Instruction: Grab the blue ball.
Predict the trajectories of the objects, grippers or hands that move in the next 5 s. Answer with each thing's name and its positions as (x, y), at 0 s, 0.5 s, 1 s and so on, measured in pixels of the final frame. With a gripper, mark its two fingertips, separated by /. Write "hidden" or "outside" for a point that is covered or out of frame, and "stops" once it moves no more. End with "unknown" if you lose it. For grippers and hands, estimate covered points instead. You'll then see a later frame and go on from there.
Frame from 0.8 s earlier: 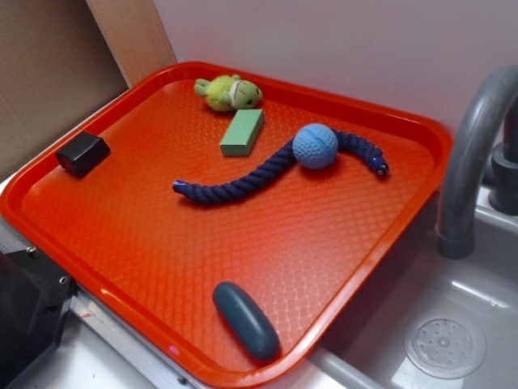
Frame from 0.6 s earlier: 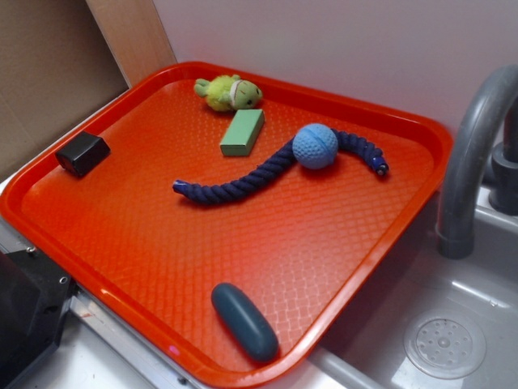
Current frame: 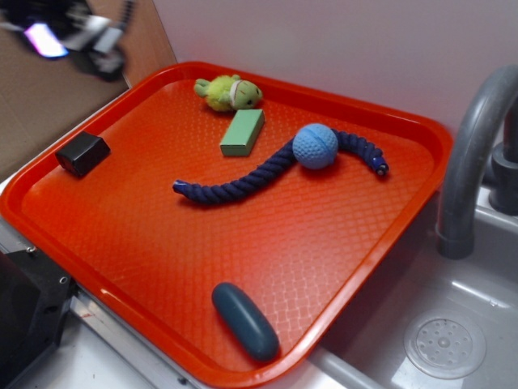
blue dimpled ball: (315, 146) (315, 146) (315, 146) (315, 146) (315, 146) (317, 146) (328, 146) (282, 139) (233, 126) (144, 112) (66, 90)
dark blue rope: (278, 165) (278, 165) (278, 165) (278, 165) (278, 165) (280, 164) (287, 160) (268, 162) stops
robot's right gripper: (62, 46)/(107, 59) (268, 77)/(298, 107) (303, 94)/(335, 140) (316, 93)/(347, 141) (294, 110)/(321, 154) (294, 109)/(321, 154) (334, 125)/(361, 163) (295, 125)/(310, 149) (220, 79)/(232, 94) (157, 88)/(169, 97) (58, 78)/(71, 75)

